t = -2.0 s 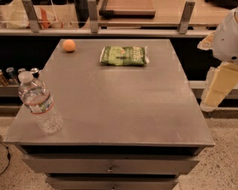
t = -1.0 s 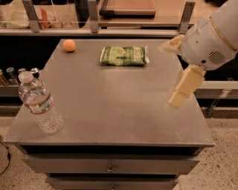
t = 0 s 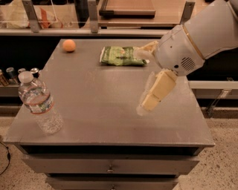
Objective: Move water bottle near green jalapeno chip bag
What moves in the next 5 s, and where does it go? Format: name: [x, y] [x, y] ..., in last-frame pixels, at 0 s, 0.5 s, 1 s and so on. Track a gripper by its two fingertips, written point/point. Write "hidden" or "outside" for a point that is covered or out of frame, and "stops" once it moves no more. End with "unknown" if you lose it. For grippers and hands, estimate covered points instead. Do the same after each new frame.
robot gripper with yellow fingers: [141, 112]/[135, 53] [134, 116]/[131, 58] [123, 123]/[123, 68] [113, 130]/[114, 77] [102, 134]/[105, 83] [92, 137]/[97, 83] [81, 140]/[87, 85] [70, 142]/[77, 86] [59, 144]/[67, 86] [49, 145]/[59, 87] [42, 138]/[51, 94]

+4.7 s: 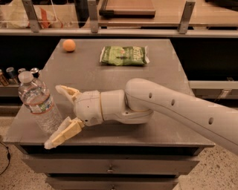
clear plastic water bottle: [41, 104] [41, 104] [42, 103] [44, 102] [48, 98] [59, 93] [71, 88] [85, 83] [99, 79] [108, 73] [111, 69]
robot gripper with yellow fingers: [47, 146]/[57, 88] [40, 134]/[48, 97] [38, 125]/[45, 102] [41, 122]/[48, 101] [45, 118]/[52, 97] [56, 112]/[63, 92] [67, 106]/[74, 88] [80, 102]/[87, 85] [93, 98]/[100, 81] [102, 90]/[109, 75] [105, 87]/[113, 71]

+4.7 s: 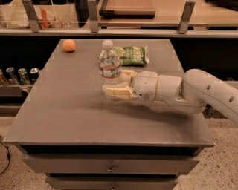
clear plastic water bottle: [110, 71] [112, 69] [118, 62] [124, 54] [128, 49] [133, 49] [137, 49] [138, 50] [138, 51] [139, 52] [137, 50]
robot gripper with yellow fingers: [105, 88]/[112, 73] [106, 86]/[113, 71] [112, 79]/[120, 64] [119, 71]/[127, 57] [123, 65]/[131, 52] [127, 64]/[135, 51] [131, 63]/[140, 51] [131, 64]/[141, 53] [131, 65]/[141, 53] [129, 68]/[143, 53] [127, 75]/[150, 51]

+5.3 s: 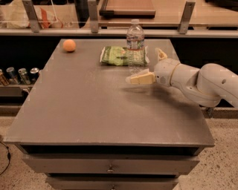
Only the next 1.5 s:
clear plastic water bottle: [136, 47] [135, 35] hidden hidden
robot gripper with yellow fingers: [128, 80]/[157, 49] [133, 84]/[163, 52] [139, 87]/[168, 54] [142, 89]/[172, 56]

